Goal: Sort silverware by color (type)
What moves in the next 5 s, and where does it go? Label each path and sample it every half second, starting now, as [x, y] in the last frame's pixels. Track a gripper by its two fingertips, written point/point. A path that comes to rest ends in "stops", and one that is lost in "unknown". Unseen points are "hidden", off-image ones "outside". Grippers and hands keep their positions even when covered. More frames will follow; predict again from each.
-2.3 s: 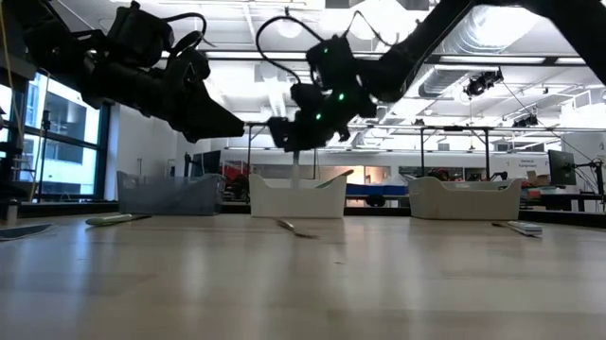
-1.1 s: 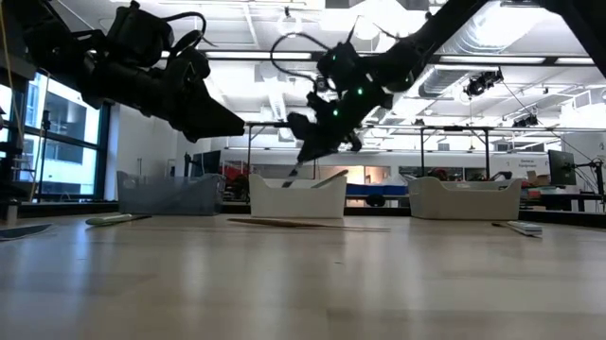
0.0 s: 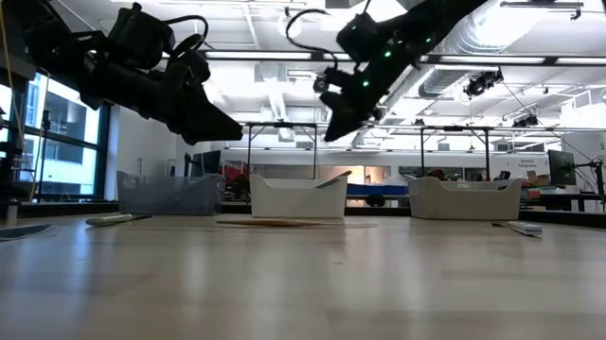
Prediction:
silver metal knife: [17, 232] [17, 232] [17, 232] hidden hidden [9, 233] hidden [170, 111] [186, 99] [212, 79] [238, 59]
robot's left gripper: [242, 137]/[242, 131] [234, 149]/[232, 144] [197, 181]/[191, 179] [94, 159]/[59, 152] outside outside outside [92, 177]/[86, 177] [250, 4]/[250, 2] outside outside
robot's right gripper: [327, 141]/[330, 141] [357, 152]/[357, 152] [371, 139]/[371, 139] [374, 134]/[374, 134] [375, 136]/[375, 136] [376, 137]/[376, 138] [376, 138]/[376, 138] [371, 123]/[371, 123] [331, 43]/[332, 53] [262, 5]/[271, 24] outside/[246, 7]

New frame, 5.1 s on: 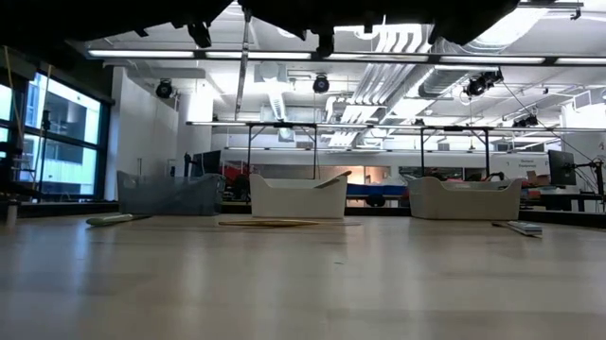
slim gold knife: [284, 223] [284, 223] [284, 223] [284, 223] [284, 223] [284, 223] [284, 223] [284, 223] [284, 223] [290, 223] [318, 220]
silver metal knife: [243, 55] [291, 28] [378, 100] [417, 142] [441, 170] [442, 175] [443, 180] stops
robot's left gripper: outside [251, 2]/outside [240, 37]/[237, 21] [241, 39]/[237, 23] [241, 39]/[237, 23] [241, 39]/[237, 23] [241, 40]/[238, 25] [244, 82]/[243, 72] [223, 183]/[223, 183] [241, 224]/[241, 229] [239, 230]/[239, 230]
robot's right gripper: [241, 0]/[243, 4] [274, 13]/[274, 14] [388, 114]/[388, 114] [428, 160]/[428, 160] [442, 176]/[442, 176] [443, 178]/[443, 177] [451, 189]/[452, 187] [420, 151]/[424, 149] [391, 134]/[393, 135] [381, 120]/[383, 121] [383, 109]/[383, 108]

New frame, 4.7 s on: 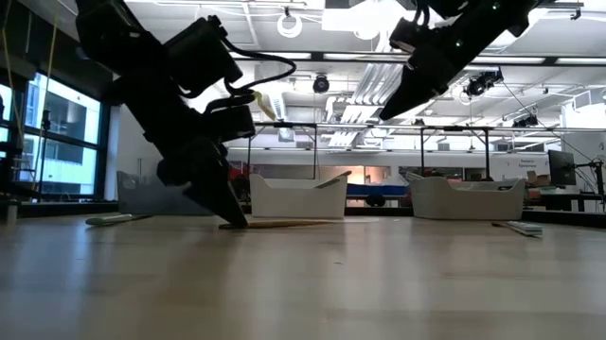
slim gold knife: [292, 223] [336, 218] [406, 234] [419, 236] [425, 236] [421, 233] [385, 208] [322, 144] [285, 96] [267, 75] [263, 67]
robot's left gripper: [237, 229]/[237, 230] [270, 199]/[270, 199] [278, 185]/[278, 185] [269, 174]/[269, 174] [239, 162]/[239, 162] [240, 157]/[239, 157] [239, 141]/[238, 141] [219, 122]/[213, 113] [237, 69]/[231, 52] [258, 39]/[255, 21] [272, 32]/[272, 25]
robot's right gripper: [381, 117]/[382, 118] [377, 105]/[377, 103] [371, 111]/[368, 114] [360, 164]/[362, 169] [342, 223]/[349, 221] [355, 235]/[356, 235] [315, 193]/[315, 193] [280, 113]/[280, 113] [238, 26]/[238, 26] [248, 1]/[248, 1] outside

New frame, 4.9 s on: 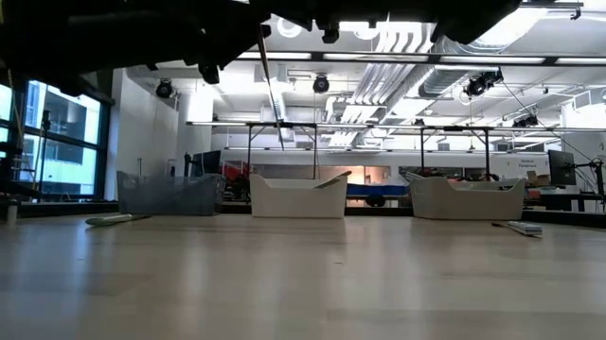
slim gold knife: [268, 74] [248, 47] [221, 88] [193, 134] [175, 170] [173, 186] [173, 196] stops
robot's left gripper: [271, 30]/[271, 17] [262, 54]/[262, 53] [195, 113]/[194, 114] [194, 148]/[193, 149] [189, 170]/[188, 171] [194, 173]/[190, 175] [204, 136]/[203, 137] [243, 103]/[243, 103] [256, 116]/[256, 116] [264, 146]/[264, 146] [264, 146]/[264, 146]
robot's right gripper: outside [254, 8]/[254, 9] [287, 13]/[291, 15] [293, 18]/[293, 18] [294, 22]/[294, 22] [294, 23]/[294, 23] [323, 50]/[323, 50] [438, 114]/[438, 114] [546, 147]/[534, 146] [532, 191]/[506, 184] [538, 221]/[509, 214]

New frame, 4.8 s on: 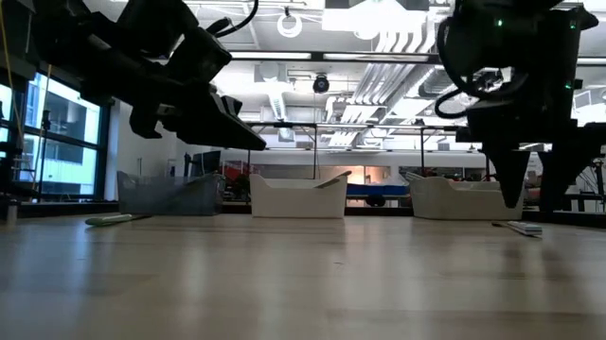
silver-handled knife: [519, 228] [516, 219] [513, 211] [472, 161] [445, 158] [446, 173] [445, 179] stops
robot's left gripper: [264, 145]/[264, 145] [263, 147]/[263, 147] [263, 147]/[263, 147] [263, 147]/[263, 147] [263, 147]/[263, 147] [263, 147]/[263, 147] [263, 147]/[263, 147] [263, 147]/[263, 147] [245, 164]/[245, 164] [110, 183]/[106, 183] [110, 193]/[82, 198]
robot's right gripper: [543, 213]/[514, 207] [532, 234]/[506, 227] [510, 230]/[509, 230] [439, 152]/[438, 152] [408, 145]/[409, 144] [428, 166]/[428, 166] [431, 171]/[434, 168] [435, 150]/[436, 148] [437, 127]/[437, 127] [344, 87]/[344, 87] [314, 96]/[314, 96]

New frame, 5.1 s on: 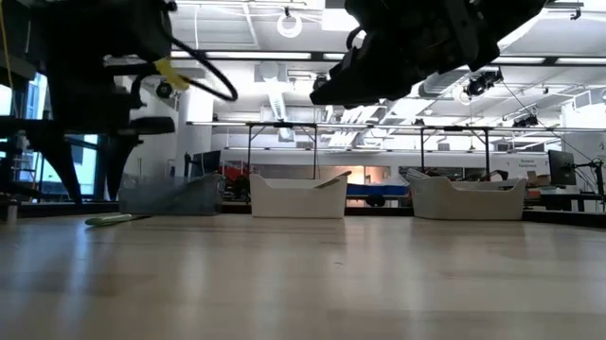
green-handled knife: [116, 219] [100, 220] [111, 216] [134, 211] [135, 219] [135, 218] [135, 217] [179, 194] [255, 151] [303, 134] [304, 154]
robot's left gripper: [112, 198]/[83, 203] [111, 222]/[91, 225] [119, 218]/[112, 219] [148, 188]/[147, 188] [160, 189]/[156, 189] [169, 219]/[151, 223] [162, 231]/[156, 232] [208, 201]/[206, 201] [296, 133]/[296, 134] [331, 99]/[331, 100] [329, 144]/[329, 144]
robot's right gripper: [315, 96]/[315, 96] [318, 99]/[318, 99] [319, 100]/[319, 100] [342, 89]/[342, 89] [347, 94]/[347, 94] [347, 94]/[347, 94] [348, 96]/[348, 96] [363, 108]/[363, 108] [406, 65]/[406, 65] [419, 66]/[419, 66] [420, 68]/[420, 68]

